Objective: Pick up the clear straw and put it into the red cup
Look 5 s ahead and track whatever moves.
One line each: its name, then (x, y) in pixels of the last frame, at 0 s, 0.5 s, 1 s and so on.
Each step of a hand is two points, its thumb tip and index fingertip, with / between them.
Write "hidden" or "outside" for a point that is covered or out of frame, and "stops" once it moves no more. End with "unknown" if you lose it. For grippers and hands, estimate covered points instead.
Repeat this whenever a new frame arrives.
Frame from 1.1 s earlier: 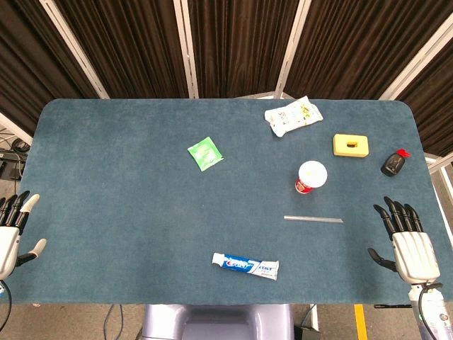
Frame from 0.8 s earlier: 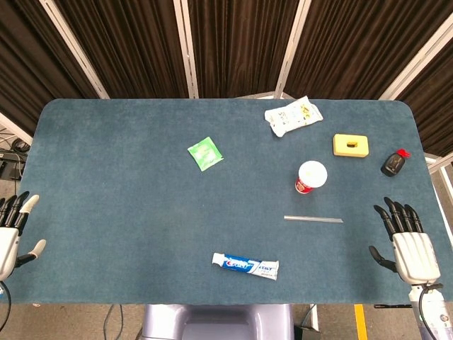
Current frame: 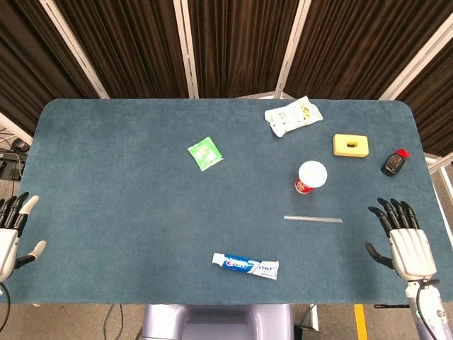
clear straw: (314, 219) (314, 219) (314, 219) (314, 219) (314, 219) (314, 219) (313, 220) (312, 221) (320, 200) (334, 163) (339, 135)
right robot hand: (367, 244)/(369, 208) (355, 232)/(355, 204) (333, 228)/(334, 206) (319, 223)/(323, 208) (313, 222)/(316, 211) (311, 222)/(314, 214) (309, 223)/(313, 215) (307, 223)/(311, 217) (316, 202)/(321, 195) (330, 167)/(336, 159) (336, 138)/(342, 133)

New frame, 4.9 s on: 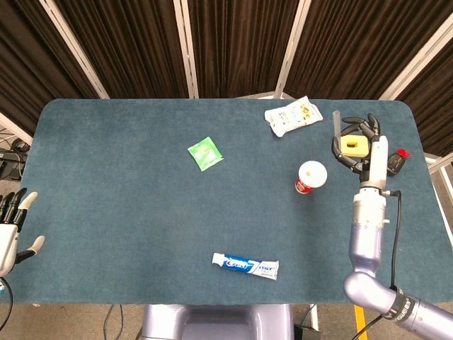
clear straw: (338, 136) (347, 133) (342, 143) (337, 150) (327, 152) (323, 153) (320, 154) (316, 160) (310, 172) hidden hidden
right robot hand: (334, 139)/(340, 134) (342, 135)/(349, 130) (338, 144)/(344, 140) (333, 150)/(339, 147) (325, 153)/(331, 150) (322, 155)/(327, 152) (319, 156)/(325, 152) (316, 158)/(321, 154) (312, 163)/(318, 155) (311, 164)/(325, 146) (335, 154)/(353, 131)

